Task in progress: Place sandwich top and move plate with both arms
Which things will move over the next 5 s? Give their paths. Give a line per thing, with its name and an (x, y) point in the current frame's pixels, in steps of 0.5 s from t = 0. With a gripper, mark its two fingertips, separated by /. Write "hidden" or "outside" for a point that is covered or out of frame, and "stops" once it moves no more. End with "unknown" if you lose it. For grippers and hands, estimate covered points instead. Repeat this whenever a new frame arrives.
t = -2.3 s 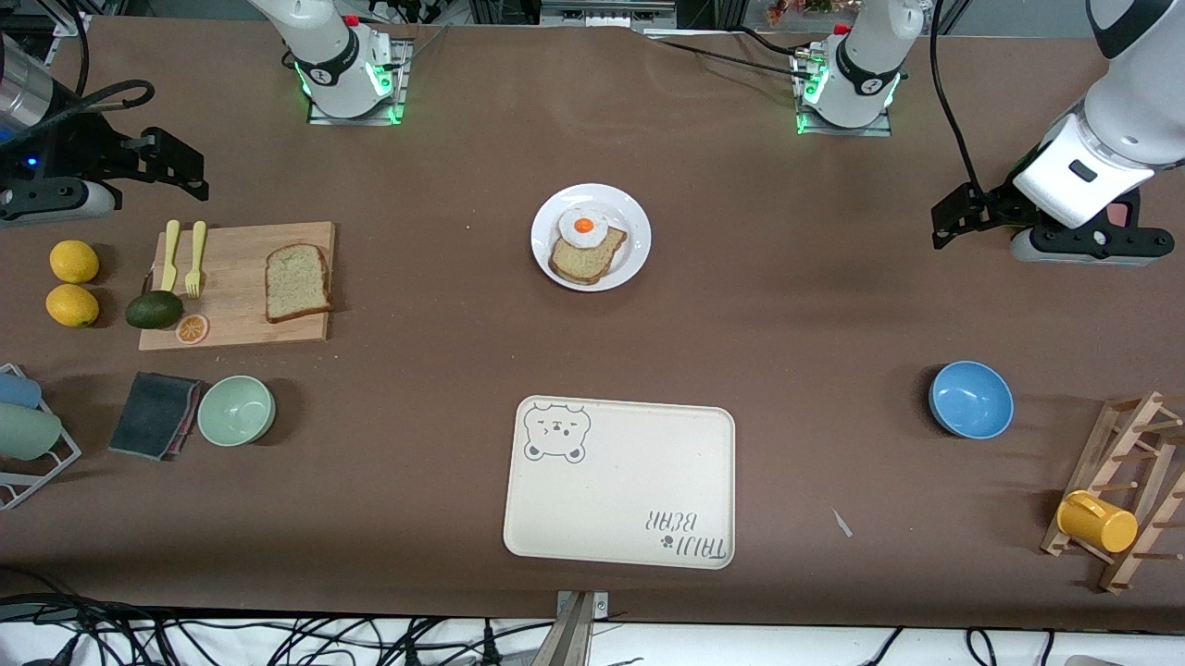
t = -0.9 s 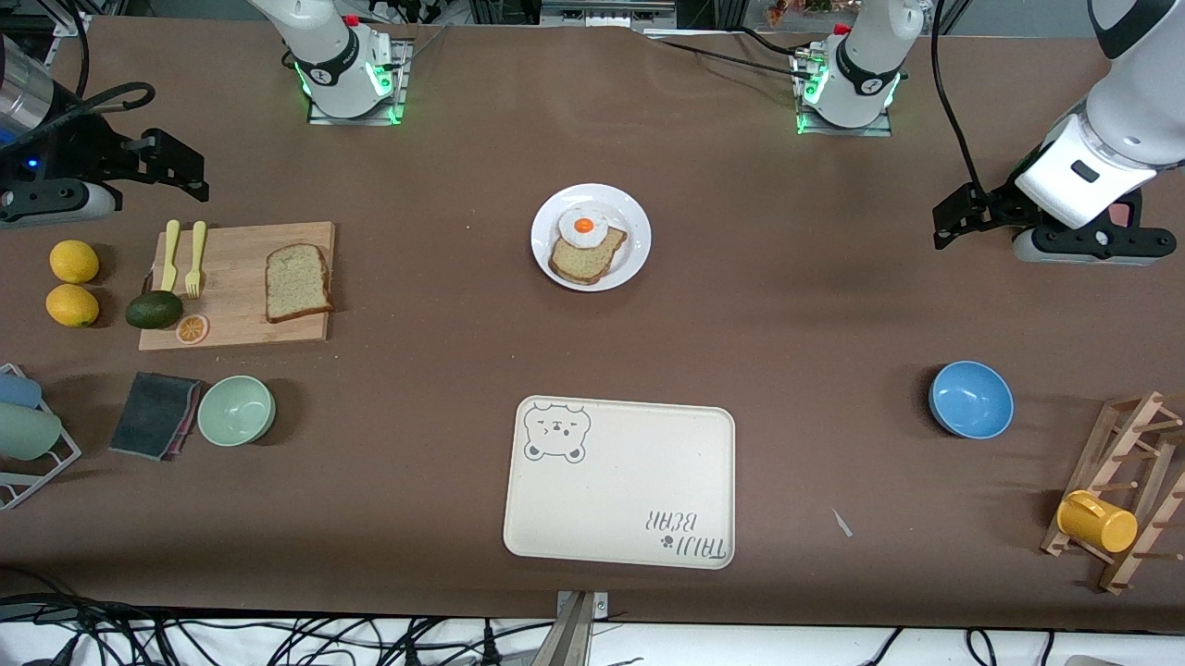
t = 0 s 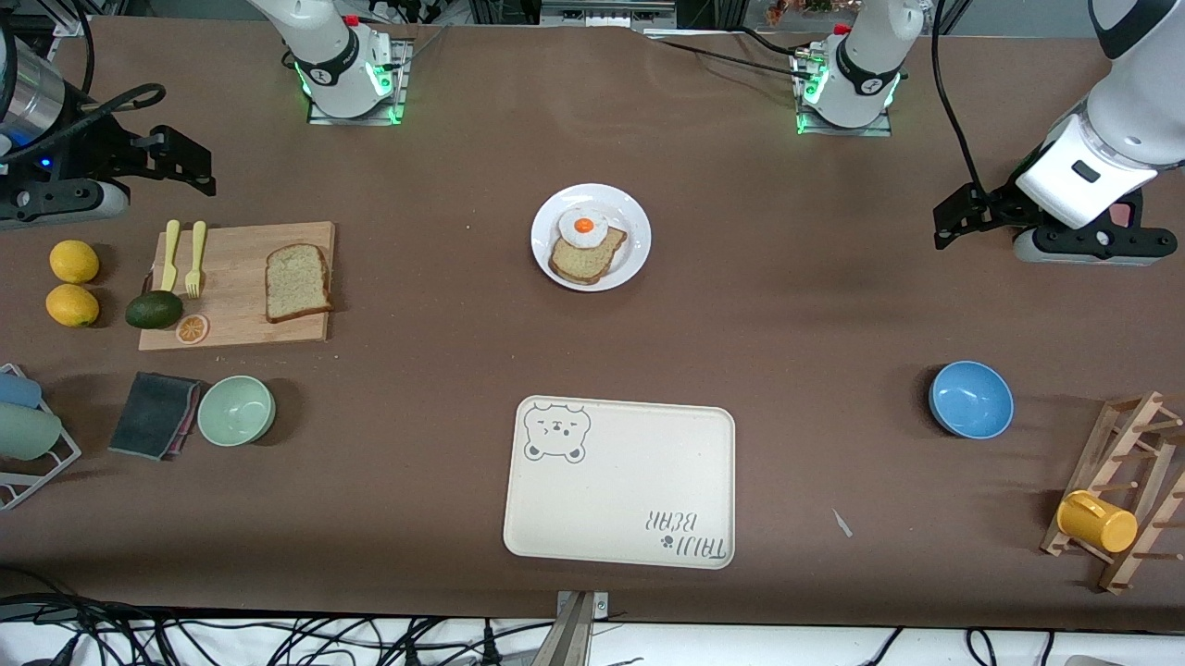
robot's right gripper: (131, 197)/(209, 188) (135, 198)/(213, 190) (151, 214)/(227, 205) (180, 250)/(254, 240) (233, 281)/(300, 273) (267, 289)/(327, 285) (294, 291)/(349, 288) (296, 286)/(346, 282) (303, 284)/(326, 282) (307, 283)/(327, 282) (314, 283)/(324, 282)

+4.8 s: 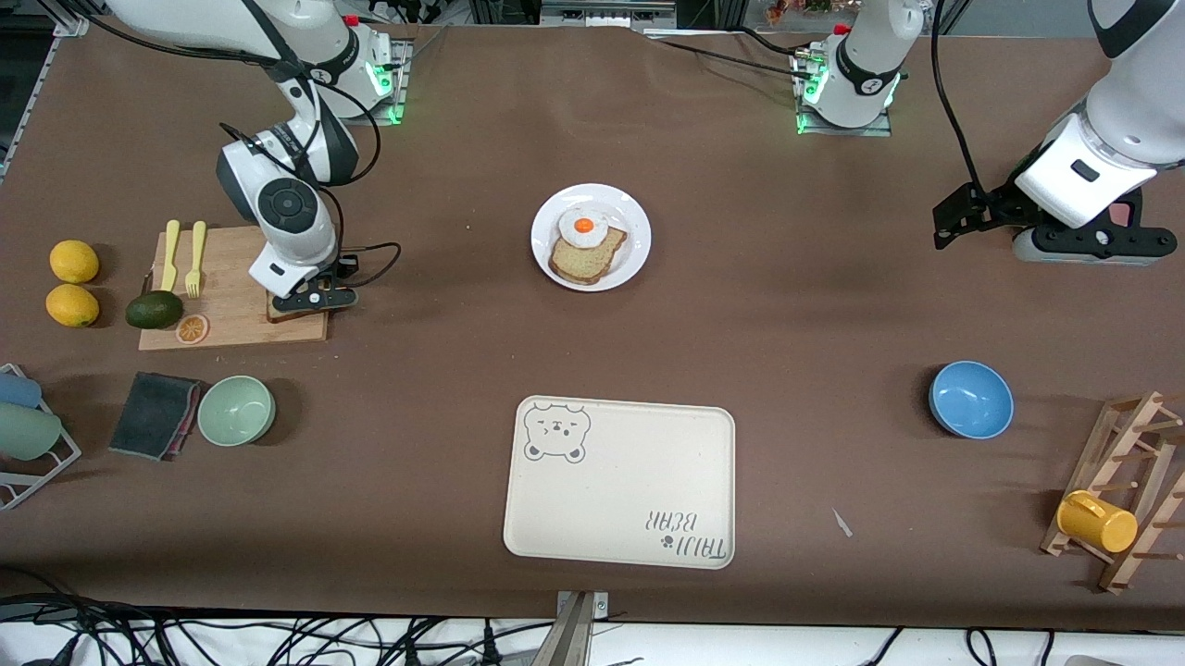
top bread slice: (298, 281) (298, 281) (296, 295) (352, 288) (412, 278) (488, 248) (544, 226) (564, 225) stops
robot's left gripper: (941, 239)/(1015, 243) (941, 239)/(1015, 243) (941, 239)/(1015, 243) (942, 239)/(1015, 243) (943, 239)/(1017, 243) (945, 239)/(1018, 243) (945, 240)/(1018, 243) (945, 240)/(1019, 243) (945, 240)/(1019, 243) (928, 247)/(997, 251) (823, 257)/(872, 272)
robot's right gripper: (311, 283)/(329, 281) (317, 282)/(320, 282) (310, 288)/(312, 288) (325, 288)/(327, 288) (412, 271)/(414, 271) (523, 235)/(525, 235) (567, 220)/(569, 221) (586, 221)/(588, 222) (575, 227)/(602, 236) (551, 236)/(602, 253) (431, 241)/(495, 249)

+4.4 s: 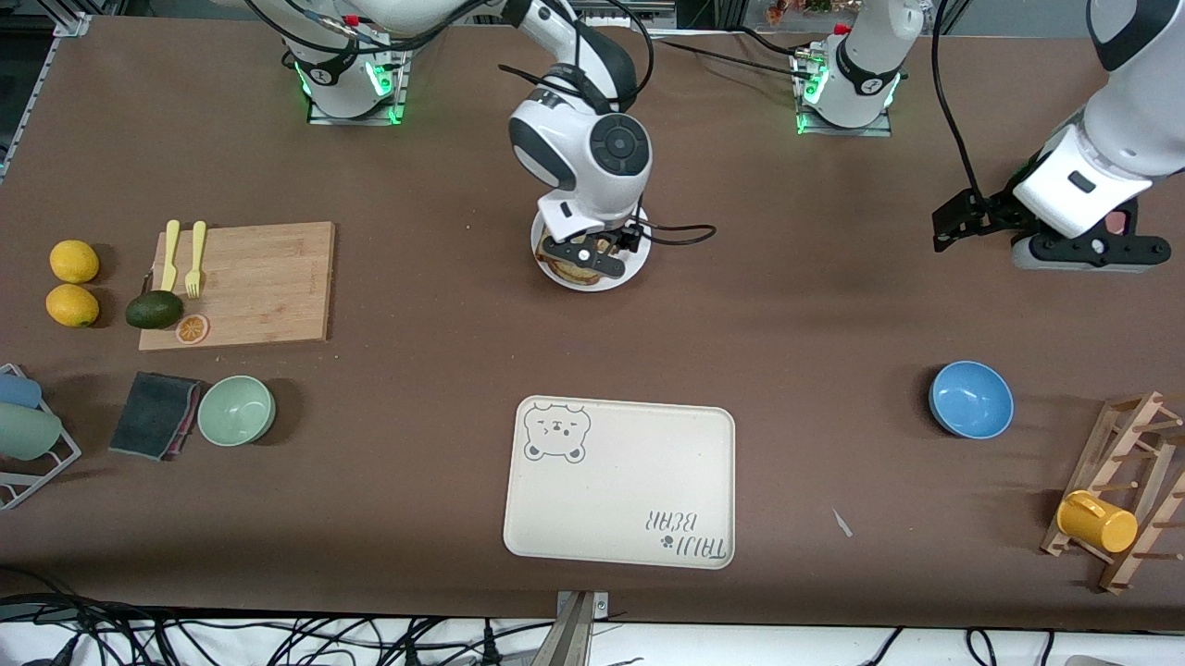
top bread slice: (570, 228) (570, 228) (570, 228) (570, 228) (570, 228) (570, 228) (568, 248) (564, 274) (561, 300) (582, 391) (604, 465)
white round plate: (591, 237) (591, 237) (591, 237) (591, 237) (591, 237) (591, 237) (588, 257) (585, 281) (581, 305) (600, 390) (623, 456)
bottom bread slice: (587, 253) (587, 253) (587, 253) (587, 253) (587, 253) (587, 253) (585, 273) (582, 298) (580, 322) (601, 409) (626, 476)
robot's left gripper: (940, 242)/(1012, 246) (851, 255)/(906, 265) (759, 265)/(792, 286) (663, 253)/(688, 277) (640, 253)/(659, 274) (623, 247)/(639, 264) (625, 251)/(630, 257) (630, 257)/(631, 258) (627, 311)/(628, 312) (656, 401)/(657, 401) (668, 447)/(669, 447)
robot's right gripper: (566, 232)/(614, 249) (470, 241)/(531, 252) (313, 231)/(383, 234) (185, 209)/(258, 204) (107, 201)/(183, 193) (107, 204)/(184, 195) (105, 205)/(183, 196) (87, 206)/(165, 200) stops

